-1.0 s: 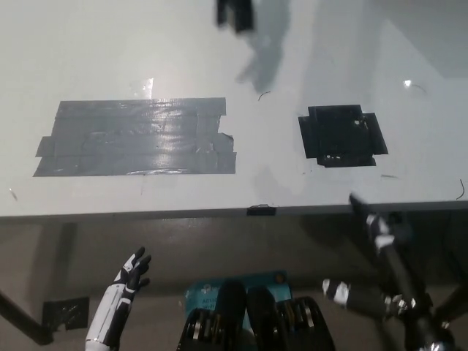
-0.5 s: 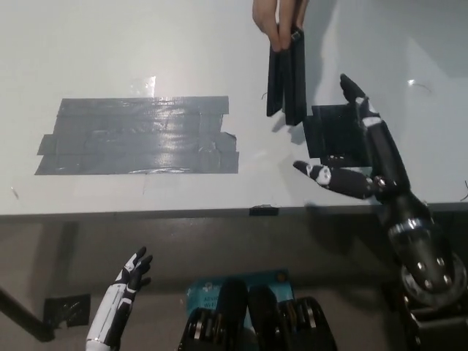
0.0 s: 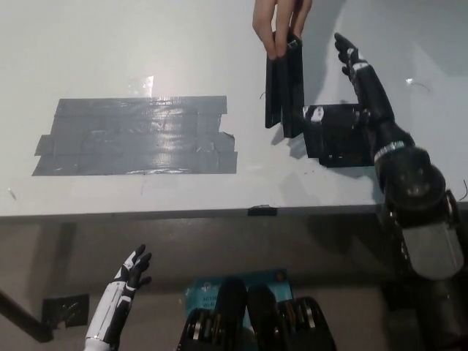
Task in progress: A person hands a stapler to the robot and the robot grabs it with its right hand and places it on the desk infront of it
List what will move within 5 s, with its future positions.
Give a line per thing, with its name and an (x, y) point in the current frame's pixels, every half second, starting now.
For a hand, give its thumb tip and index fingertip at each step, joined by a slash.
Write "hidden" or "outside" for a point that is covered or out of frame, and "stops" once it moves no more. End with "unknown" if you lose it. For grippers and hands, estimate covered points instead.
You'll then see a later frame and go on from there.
black stapler: (284, 84) (281, 58) (301, 60) (309, 75) (312, 56) (283, 85) (276, 140) (278, 141) (279, 151) stops
left robot hand: (151, 254)/(143, 245) (151, 251)/(144, 241) (157, 266)/(144, 238) (155, 262)/(143, 235) (156, 262)/(144, 235) (157, 262)/(144, 235) (162, 265)/(146, 236) (164, 271)/(147, 238) (162, 267)/(146, 235) (159, 264)/(144, 233) (153, 253)/(144, 229)
right robot hand: (303, 112)/(336, 34) (282, 88)/(322, 12) (264, 103)/(314, 34) (283, 99)/(306, 67) (287, 76)/(313, 53) (269, 108)/(289, 73) (279, 166)/(281, 125) (284, 162)/(280, 120) (288, 169)/(280, 121) (292, 141)/(295, 87) (323, 38)/(382, 0)
human hand: (296, 39)/(281, 56) (292, 20)/(267, 34) (312, 18)/(287, 30) (314, 39)/(293, 53) outside outside outside outside outside outside outside

